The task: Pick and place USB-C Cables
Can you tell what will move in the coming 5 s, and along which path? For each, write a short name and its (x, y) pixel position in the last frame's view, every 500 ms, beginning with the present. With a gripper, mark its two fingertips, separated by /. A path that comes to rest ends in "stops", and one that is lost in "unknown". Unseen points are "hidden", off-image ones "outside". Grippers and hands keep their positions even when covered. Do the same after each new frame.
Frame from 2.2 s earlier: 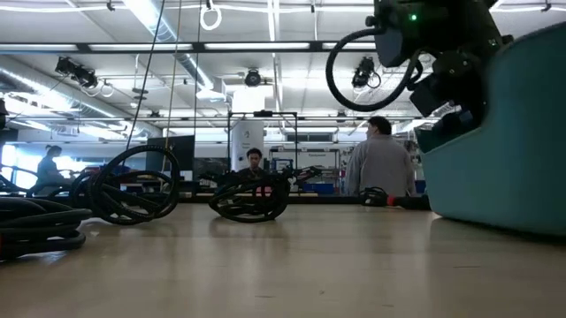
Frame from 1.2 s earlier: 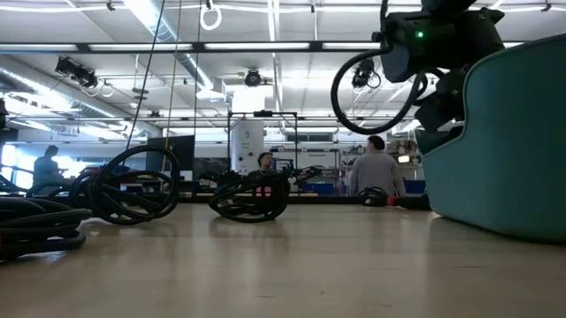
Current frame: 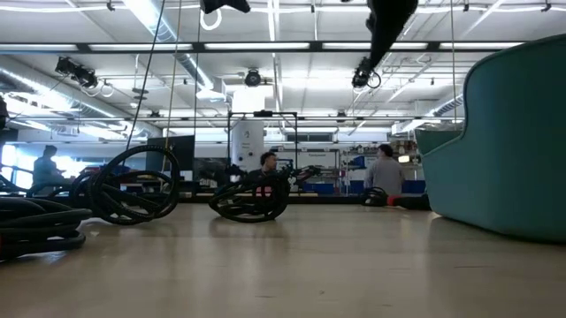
teal plastic basket: (539, 138) (539, 138) (539, 138) (539, 138) (486, 139) (450, 133) (467, 117) (486, 104) (479, 122) stops
robot's left gripper: (248, 11)/outside (250, 14)/(252, 2) (251, 14)/(252, 2) (255, 11)/outside (256, 11)/outside (259, 8)/outside stops
robot's right gripper: (378, 60)/(376, 65) (426, 71)/(427, 76) (473, 128)/(467, 130) (468, 152)/(464, 153) (426, 155)/(426, 155) (379, 148)/(379, 148) (367, 145)/(367, 145) (345, 142)/(345, 142) (355, 132)/(353, 136) (345, 113)/(345, 115) (365, 137)/(372, 139)

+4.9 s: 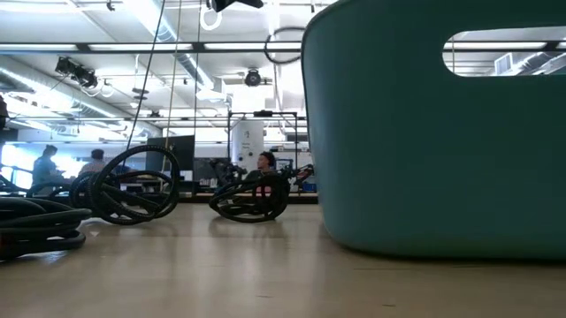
robot's right gripper: (360, 131)/(366, 133) (388, 165)/(398, 165) (389, 190)/(400, 191) (396, 212)/(404, 213) (404, 190)/(406, 190) (400, 92)/(402, 95) (392, 18)/(393, 24) (396, 5)/(395, 14) outside/(404, 6) outside outside

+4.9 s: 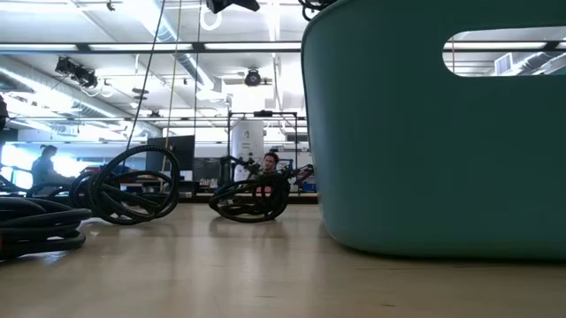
teal plastic basket: (479, 122) (479, 122) (484, 122) (490, 123) (497, 123) (499, 123) (499, 123) (505, 122) (509, 122) (512, 122) (515, 122)
coiled black cable with red strap: (402, 5) (439, 17) (441, 35) (433, 55) (432, 71) (431, 72) (433, 69) (445, 80) (453, 94) (456, 109) (460, 124)
robot's right gripper: outside outside/(438, 7) (443, 10)/(440, 20) (476, 52)/(468, 64) (504, 73)/(494, 86) (497, 79)/(487, 92) (515, 61)/(494, 91) (545, 110)/(531, 125) (561, 194)/(544, 205) (561, 214)/(511, 236) (545, 142)/(489, 187)

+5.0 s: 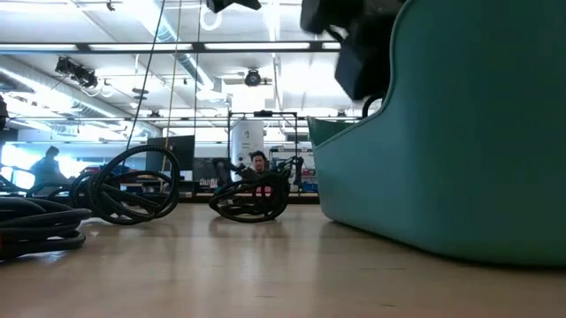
thick black cable bundle with red strap: (13, 228) (13, 228) (13, 228) (13, 228) (13, 228) (13, 228) (13, 228) (13, 228) (13, 228) (4, 226) (2, 221)
robot's left gripper: (259, 8)/outside (241, 20)/(244, 9) (181, 52)/(187, 49) (163, 95)/(168, 92) (103, 118)/(114, 110) (33, 97)/(57, 85) outside outside outside/(24, 136) outside outside
robot's right gripper: (545, 142)/(489, 187) (449, 90)/(421, 112) (393, 71)/(390, 70) (416, 14)/(422, 19) (422, 3)/(429, 9) (405, 13)/(411, 19) (407, 41)/(410, 45) (400, 47)/(405, 51) (398, 50)/(403, 54) stops

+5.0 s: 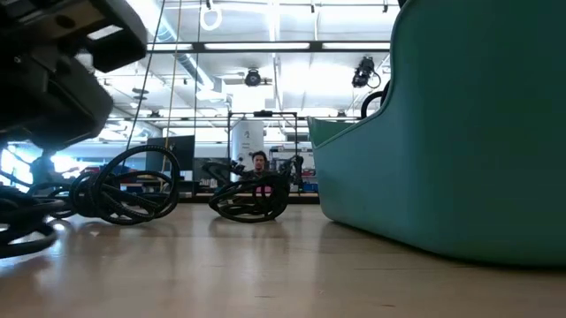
thick black cable bundle with red strap: (2, 221) (92, 137) (183, 52) (237, 2) stops
robot's left gripper: outside (99, 149)/(107, 145) (231, 15)/(234, 9) (243, 3)/outside stops
robot's right gripper: (396, 48)/(400, 53) (395, 48)/(399, 53) (394, 47)/(398, 53) (393, 54)/(399, 58) (399, 55)/(401, 66) (410, 101)/(409, 109) (408, 111)/(406, 120) (426, 165)/(419, 174) (377, 113)/(370, 123) (404, 127)/(393, 134) (401, 139)/(394, 143)

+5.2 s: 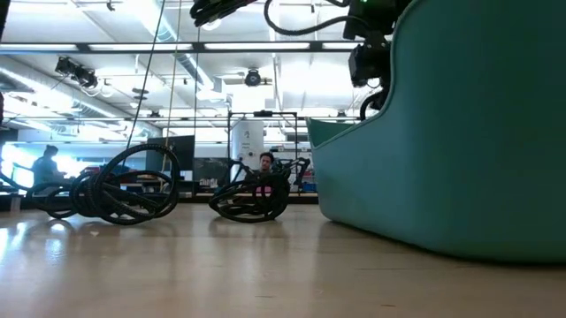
teal plastic basket: (508, 123) (329, 148) (379, 150) (418, 146) (418, 146) (418, 146) (418, 146) (418, 146) (418, 146) (416, 146) (414, 146)
thick black cable bundle with red strap: (233, 0) (233, 0) (233, 0) (233, 0) (236, 1) (261, 4) (287, 13) (313, 23) (338, 33) hidden hidden
loosely coiled black cable: (249, 199) (218, 197) stops
robot's left gripper: (241, 3)/outside (241, 3)/outside (240, 4)/outside (240, 3)/outside (242, 5)/outside (272, 16)/(273, 10) (326, 45)/(328, 39) (325, 46)/(324, 40) (348, 35)/(346, 28) (366, 85)/(365, 79) (360, 149)/(359, 144)
robot's right gripper: (395, 141)/(393, 143) (361, 142)/(361, 142) (375, 147)/(375, 147) (371, 146)/(369, 146) (358, 103)/(356, 106) (380, 33)/(382, 34) outside outside outside (409, 3)/(409, 3) (409, 3)/(409, 3)

